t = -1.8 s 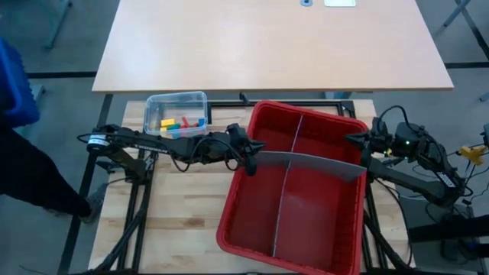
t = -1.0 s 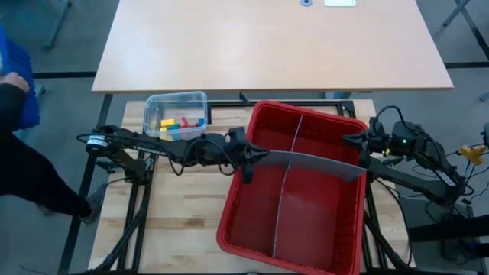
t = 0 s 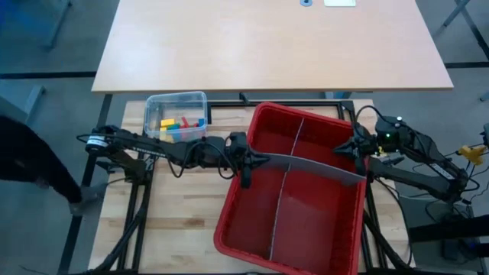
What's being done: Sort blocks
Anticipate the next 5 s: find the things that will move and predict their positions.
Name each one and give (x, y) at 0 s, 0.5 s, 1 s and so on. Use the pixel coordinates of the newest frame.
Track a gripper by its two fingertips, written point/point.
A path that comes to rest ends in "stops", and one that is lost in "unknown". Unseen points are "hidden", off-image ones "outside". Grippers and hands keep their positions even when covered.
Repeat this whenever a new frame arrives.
robot's left gripper: (270, 159)/(270, 159) (270, 161)/(270, 161) (270, 161)/(270, 161) (270, 160)/(270, 160) (270, 160)/(270, 160) (269, 167)/(269, 167) (266, 169)/(266, 169) (266, 166)/(266, 166) (266, 161)/(266, 161) (270, 147)/(270, 147) (265, 151)/(265, 151)
robot's right gripper: (332, 153)/(332, 153) (345, 157)/(345, 157) (348, 167)/(348, 167) (350, 171)/(350, 171) (351, 170)/(351, 170) (363, 151)/(363, 151) (355, 149)/(355, 149) (352, 149)/(352, 149) stops

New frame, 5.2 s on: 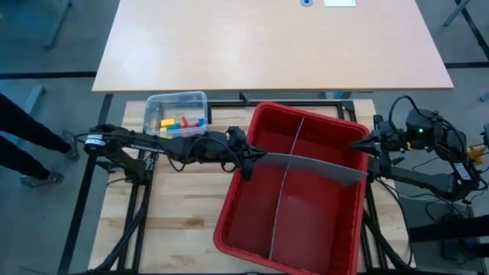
robot's left gripper: (267, 153)/(267, 153) (260, 159)/(260, 159) (261, 161)/(261, 161) (258, 151)/(258, 151) (260, 151)/(260, 151) (266, 145)/(266, 145) (260, 135)/(262, 142) (257, 130)/(260, 139) (256, 129)/(260, 136) (247, 121)/(250, 130) (234, 113)/(237, 121)
robot's right gripper: (350, 147)/(350, 147) (350, 146)/(350, 146) (350, 146)/(350, 146) (350, 146)/(350, 146) (349, 146)/(349, 146) (341, 150)/(341, 150) (341, 151)/(341, 149) (342, 156)/(341, 148) (350, 127)/(351, 119) (351, 118)/(356, 112) (348, 127)/(351, 124)

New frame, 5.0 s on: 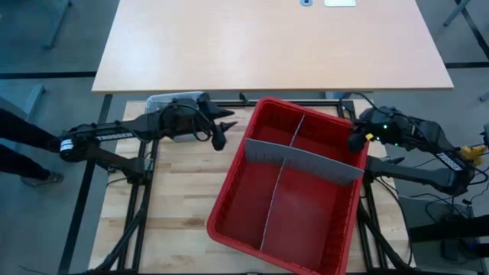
red plastic bin: (293, 186) (293, 186) (293, 186) (293, 186) (293, 186) (289, 186) (280, 186) (275, 183) stops
gray divider panel: (303, 160) (303, 160) (303, 160) (303, 160) (303, 160) (299, 160) (289, 158) (277, 155) stops
robot's left gripper: (234, 113)/(237, 121) (238, 114)/(241, 120) (240, 115)/(243, 121) (240, 115)/(243, 121) (240, 114)/(243, 120) (240, 114)/(243, 120) (239, 113)/(243, 119) (239, 113)/(243, 119) (238, 113)/(241, 119) (239, 122)/(241, 128) (236, 145)/(236, 145)
robot's right gripper: (348, 127)/(351, 124) (352, 134)/(352, 134) (355, 132)/(355, 132) (367, 124)/(367, 124) (373, 132)/(377, 132) (362, 141)/(371, 141) (347, 140)/(351, 140) (330, 130)/(333, 129) (338, 120)/(341, 118) (335, 127)/(336, 125) (331, 125)/(331, 125)

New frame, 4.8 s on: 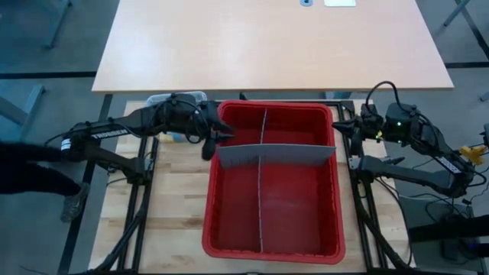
robot's left gripper: (236, 132)/(236, 136) (244, 163)/(244, 163) (250, 167)/(250, 167) (255, 165)/(255, 165) (256, 167)/(256, 167) (255, 168)/(255, 168) (250, 165)/(250, 165) (245, 178)/(245, 178) (251, 185)/(251, 185) (258, 176)/(258, 176) (259, 167)/(259, 167)
robot's right gripper: (332, 125)/(332, 125) (332, 124)/(332, 124) (340, 118)/(340, 118) (336, 120)/(336, 120) (336, 120)/(336, 120) (336, 120)/(336, 120) (336, 121)/(336, 121) (336, 121)/(336, 121) (336, 122)/(336, 122) stops

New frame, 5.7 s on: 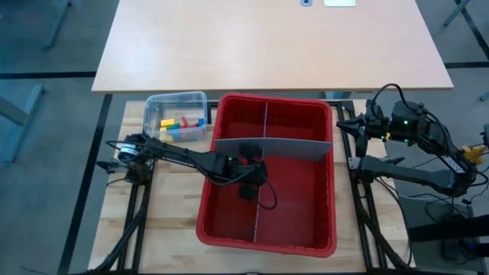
robot's left gripper: (260, 167)/(260, 167) (252, 153)/(252, 153) (259, 121)/(259, 121) (265, 127)/(265, 127) (260, 132)/(260, 132) (260, 137)/(260, 137) (262, 134)/(262, 134) (247, 122)/(247, 122) (226, 115)/(226, 115) (214, 117)/(214, 117) (210, 121)/(210, 121)
robot's right gripper: (336, 125)/(336, 125) (337, 125)/(337, 125) (335, 125)/(335, 125) (338, 122)/(338, 122) (338, 122)/(338, 122) (338, 122)/(338, 122) (338, 117)/(338, 117) (345, 111)/(345, 111) (361, 110)/(361, 110) (357, 109)/(357, 109) (357, 108)/(357, 108)

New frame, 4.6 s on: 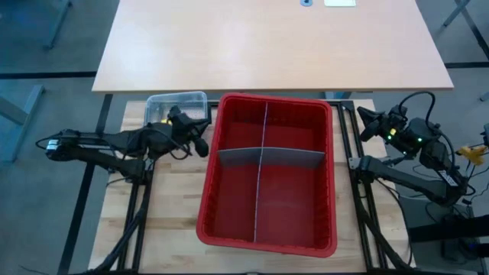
robot's left gripper: (211, 119)/(211, 119) (211, 122)/(211, 122) (215, 131)/(215, 131) (212, 125)/(214, 129) (224, 139)/(226, 149) (230, 147)/(230, 154) (231, 150)/(231, 157) (233, 144)/(233, 152) (233, 144)/(233, 152) (229, 146)/(229, 146) (239, 142)/(239, 142)

